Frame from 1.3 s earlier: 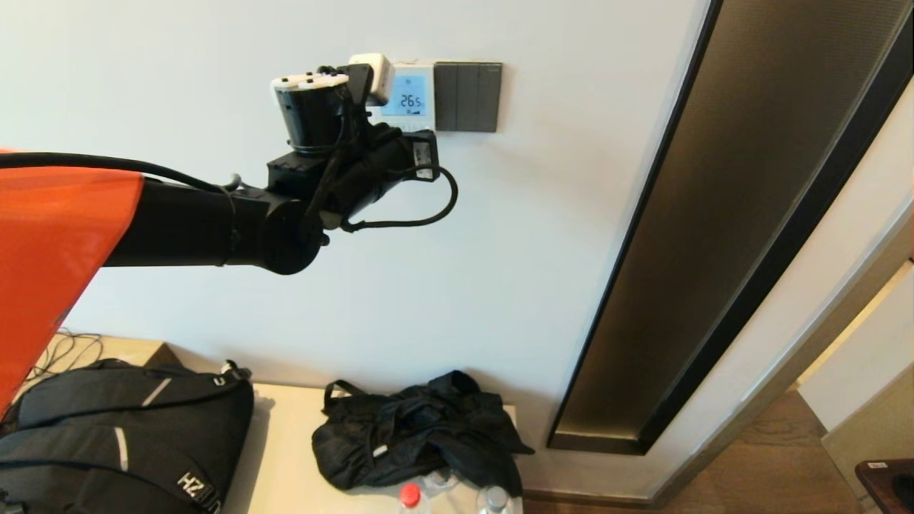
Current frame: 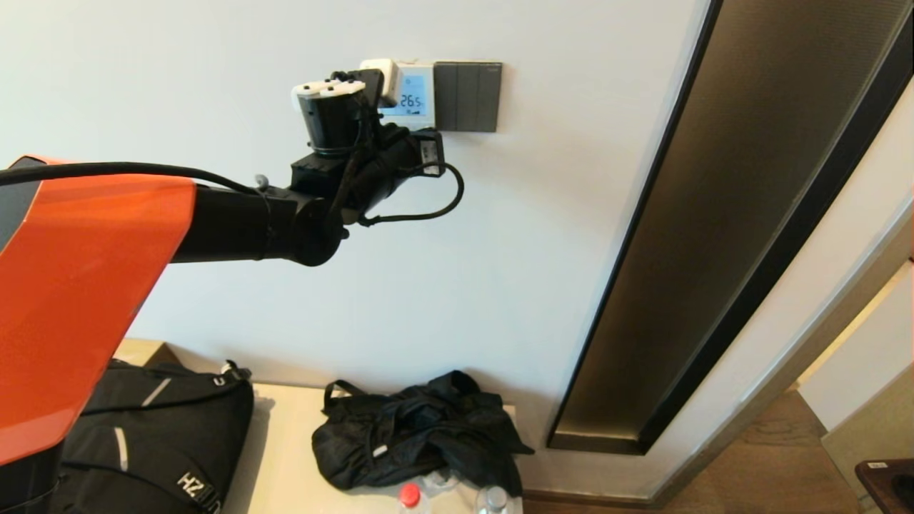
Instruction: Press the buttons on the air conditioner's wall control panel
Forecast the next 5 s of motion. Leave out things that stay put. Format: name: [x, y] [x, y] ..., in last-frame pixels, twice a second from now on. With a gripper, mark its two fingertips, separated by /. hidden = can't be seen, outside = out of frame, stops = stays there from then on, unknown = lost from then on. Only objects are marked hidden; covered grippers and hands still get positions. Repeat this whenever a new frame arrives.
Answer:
black robot gripper: [386, 127]/[390, 128] [385, 127]/[389, 128] [368, 126]/[373, 127] [329, 139]/[335, 141] [237, 193]/[242, 199] [144, 251]/[150, 259] [60, 354]/[64, 361] outside outside outside outside

